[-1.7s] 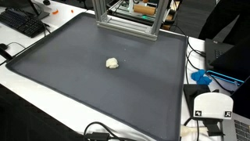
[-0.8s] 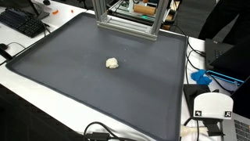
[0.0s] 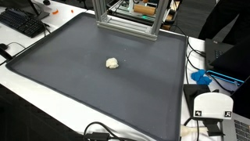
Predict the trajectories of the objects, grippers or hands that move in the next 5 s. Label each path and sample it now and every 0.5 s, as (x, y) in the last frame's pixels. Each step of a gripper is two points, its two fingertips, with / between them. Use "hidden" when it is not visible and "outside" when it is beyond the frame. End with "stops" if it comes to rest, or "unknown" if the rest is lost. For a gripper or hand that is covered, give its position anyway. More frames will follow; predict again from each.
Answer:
wooden roller with handle: (145, 7) (145, 7) (145, 7) (144, 6) (144, 5) (143, 3) (139, 9) (134, 17) (126, 23) (115, 36) (111, 46)
gripper: outside outside outside outside outside outside outside outside outside (115, 9)/(125, 14) (108, 25)/(116, 30)

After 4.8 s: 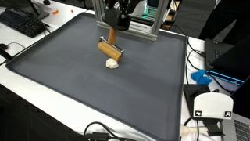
wooden roller with handle: (111, 45) (112, 48) (112, 52) (114, 52) (115, 51) (112, 53) (108, 57) (108, 57) (112, 54) (116, 52) (116, 52)
gripper: (110, 19)/(119, 25) (108, 30)/(116, 36) (110, 31)/(118, 36) (111, 31)/(119, 36) (111, 31)/(119, 36) (109, 33)/(117, 37) (106, 36)/(113, 41) (105, 37)/(113, 42) (110, 34)/(117, 39) (114, 32)/(121, 37) (113, 32)/(120, 37)

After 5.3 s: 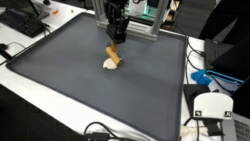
wooden roller with handle: (113, 52) (110, 54) (109, 55) (109, 55) (113, 56) (117, 56) (118, 57) (112, 57) (107, 58) (106, 59) (111, 58)
gripper: (112, 32)/(117, 38) (108, 32)/(111, 38) (103, 33)/(104, 39) (107, 33)/(107, 39) (111, 34)/(111, 40) (119, 35)/(119, 41) (116, 35)/(117, 41) (111, 35)/(112, 41) (108, 36)/(110, 43) (106, 37)/(110, 44) (107, 37)/(112, 43)

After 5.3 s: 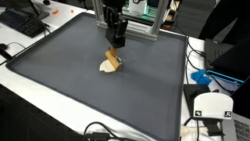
wooden roller with handle: (113, 57) (122, 55) (118, 57) (113, 58) (109, 59) (105, 60) (102, 60) (104, 60) (112, 60) (119, 60) (124, 56)
gripper: (111, 36)/(116, 42) (120, 35)/(125, 41) (116, 36)/(120, 42) (112, 37)/(115, 43) (110, 37)/(111, 43) (105, 37)/(104, 44) (103, 37)/(102, 44) (105, 38)/(104, 44) (110, 38)/(111, 44) (119, 38)/(120, 44) (121, 37)/(123, 43)

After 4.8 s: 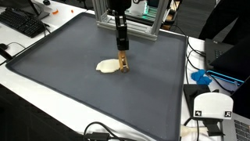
wooden roller with handle: (123, 60) (124, 50) (125, 41) (127, 26) (131, 15) (135, 9) (140, 3) (143, 2) (144, 2) (145, 3) (145, 4)
gripper: (121, 37)/(122, 44) (121, 34)/(124, 40) (120, 20)/(125, 25) outside outside outside outside outside outside outside outside

